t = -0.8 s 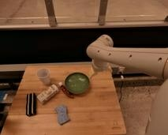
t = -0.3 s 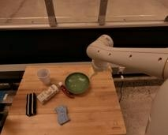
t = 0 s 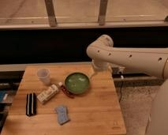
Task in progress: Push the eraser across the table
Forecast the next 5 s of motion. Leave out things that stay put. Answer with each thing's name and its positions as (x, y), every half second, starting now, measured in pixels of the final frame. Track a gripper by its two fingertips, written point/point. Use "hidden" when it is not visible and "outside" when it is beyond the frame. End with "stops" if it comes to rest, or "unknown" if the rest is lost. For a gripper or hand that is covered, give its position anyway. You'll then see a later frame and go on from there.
robot's right gripper: (91, 78)/(108, 72) (91, 78)/(108, 71) (94, 77)/(106, 73) (99, 75)/(100, 75) (90, 76)/(91, 75) (75, 80)/(76, 79) (63, 83)/(64, 82) (55, 85)/(56, 85) (55, 85)/(56, 85) (53, 87)/(53, 86) (43, 96)/(44, 95)

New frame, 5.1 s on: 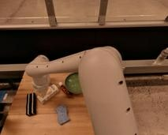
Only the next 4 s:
black eraser with white stripes: (31, 105) (31, 105) (31, 105) (31, 105) (31, 105) (31, 105) (26, 104) (23, 103) (21, 103)
robot's right gripper: (42, 98)/(43, 97) (41, 105)/(42, 104) (40, 109)/(41, 108) (38, 109)/(39, 108) (38, 109)/(38, 108) (37, 109)/(37, 108) (31, 107)/(32, 106) (27, 106)/(27, 105) (27, 103)/(28, 102)

